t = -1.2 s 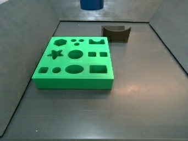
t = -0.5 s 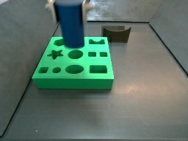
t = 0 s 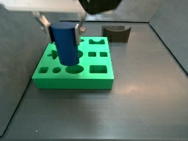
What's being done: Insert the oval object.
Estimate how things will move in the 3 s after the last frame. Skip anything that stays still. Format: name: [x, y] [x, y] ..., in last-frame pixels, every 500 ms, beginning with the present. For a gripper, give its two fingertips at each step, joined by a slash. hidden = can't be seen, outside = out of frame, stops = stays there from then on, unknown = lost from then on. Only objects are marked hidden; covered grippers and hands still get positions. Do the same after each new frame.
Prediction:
blue oval peg: [66, 44] [70, 54] [67, 57] [63, 59] [62, 63] [65, 68] [66, 72]
green board with shaped holes: [75, 62] [75, 62] [72, 63] [69, 64] [68, 66] [69, 69] [69, 71]
robot gripper: [51, 43]/[78, 45] [57, 53]/[81, 55] [54, 57]/[78, 58] [51, 62]/[75, 61] [51, 67]/[74, 66] [54, 73]/[77, 72] [55, 76]/[79, 76]

